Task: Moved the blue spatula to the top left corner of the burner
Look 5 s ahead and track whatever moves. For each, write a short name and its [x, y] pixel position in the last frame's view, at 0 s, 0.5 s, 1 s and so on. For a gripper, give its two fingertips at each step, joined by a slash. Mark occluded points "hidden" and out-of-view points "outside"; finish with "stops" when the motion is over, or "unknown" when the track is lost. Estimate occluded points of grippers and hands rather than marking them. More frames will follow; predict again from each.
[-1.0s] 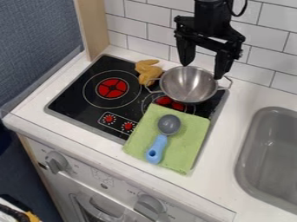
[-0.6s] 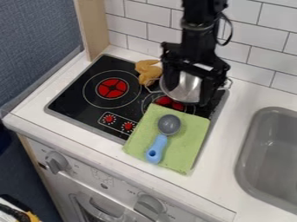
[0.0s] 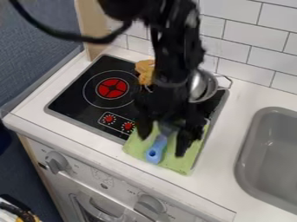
blue spatula with gray scoop: [163, 138] [162, 138] [161, 138] [161, 140] [161, 141] [161, 141] [160, 141] [159, 135] [155, 101] [113, 71] [109, 61]
black robot gripper: [143, 139]/[179, 156] [137, 154]/[168, 166] [142, 151]/[163, 160] [145, 147]/[165, 155] [147, 147]/[164, 154] [144, 149]/[166, 158] [146, 152]/[161, 159] [147, 146]/[161, 152] [143, 111]/[157, 116] [105, 80]/[117, 82] [100, 69]/[112, 71]

